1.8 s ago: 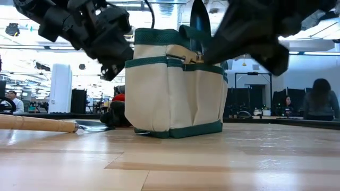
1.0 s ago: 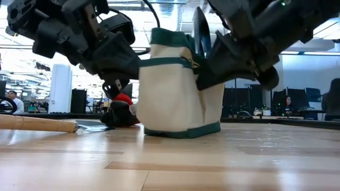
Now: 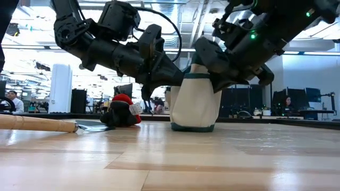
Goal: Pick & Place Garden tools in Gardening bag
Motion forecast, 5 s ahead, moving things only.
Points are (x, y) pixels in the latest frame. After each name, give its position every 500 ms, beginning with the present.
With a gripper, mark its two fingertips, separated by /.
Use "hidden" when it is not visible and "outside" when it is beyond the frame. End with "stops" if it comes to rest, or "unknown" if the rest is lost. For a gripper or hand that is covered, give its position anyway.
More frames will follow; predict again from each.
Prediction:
wooden-handled metal trowel: (52, 125) (52, 125) (52, 125) (52, 125) (52, 125) (52, 125) (52, 125) (52, 125) (52, 126) (65, 124) (75, 46)
robot's left gripper: (190, 81)/(190, 81) (185, 50)/(185, 50) (118, 16)/(118, 16) (82, 41)/(82, 41) (71, 57)/(71, 57) (45, 92)/(45, 92) (37, 116)/(35, 110) (38, 128)/(38, 117) (42, 137)/(43, 132) (47, 131)/(47, 128) (70, 57)/(68, 50)
robot's right gripper: (205, 91)/(205, 91) (227, 68)/(227, 68) outside outside outside outside outside outside outside stops

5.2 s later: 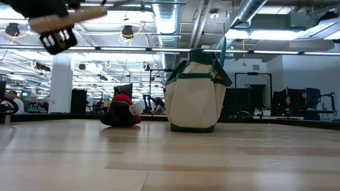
wooden-handled metal trowel: (80, 15) hidden hidden (126, 1) (127, 1) (130, 2) (138, 3) (143, 4) (154, 6) (167, 15) (170, 37)
robot's left gripper: (74, 27)/(70, 20) outside outside outside outside outside outside outside outside outside outside
robot's right gripper: outside outside outside outside outside outside outside outside outside outside (178, 5)/(178, 5)

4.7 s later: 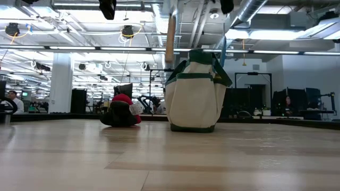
wooden-handled metal trowel: (172, 20) (169, 48) (167, 55) (169, 39) (174, 35) (180, 31) (182, 35) (179, 49) (177, 62) (174, 66) (173, 65)
robot's right gripper: outside (177, 10)/(177, 10) (166, 29)/(166, 29) (177, 2)/(177, 2) outside (184, 0)/(184, 0) (185, 7)/(185, 7) (180, 24)/(180, 24) (173, 37)/(173, 37) (171, 38)/(172, 39) outside

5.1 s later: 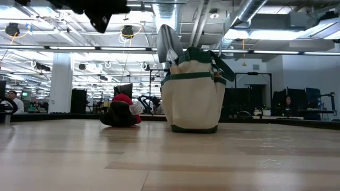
red and black gloves: (121, 112) (121, 112) (121, 112) (121, 112) (121, 112) (120, 113) (120, 114) (127, 98) (137, 29) (163, 22) (185, 27)
robot's left gripper: (131, 8)/(128, 2) (123, 37)/(123, 36) (123, 56)/(122, 54) (125, 84)/(120, 87) (124, 95)/(123, 97) (124, 97)/(122, 98) (121, 110)/(120, 110) (125, 87)/(125, 87) (129, 25)/(129, 25) (151, 3)/(151, 3) (175, 22)/(175, 22)

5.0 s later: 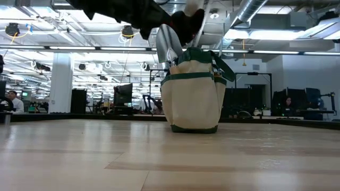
red and black gloves: (185, 27) (195, 40) (195, 47) hidden hidden hidden hidden hidden hidden hidden hidden
robot's left gripper: (175, 22)/(175, 22) (184, 37)/(184, 37) (184, 43)/(184, 43) (183, 47)/(184, 41) (181, 37)/(182, 30) outside outside outside outside outside outside

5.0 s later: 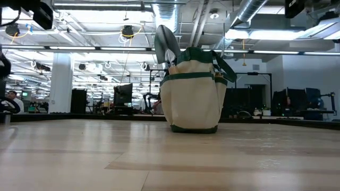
robot's left gripper: outside outside outside (73, 2)/(73, 2) (79, 20)/(79, 20) (79, 39)/(79, 39) stops
robot's right gripper: outside outside outside outside (283, 12)/(283, 12) (279, 31)/(279, 31) (279, 35)/(279, 35) stops

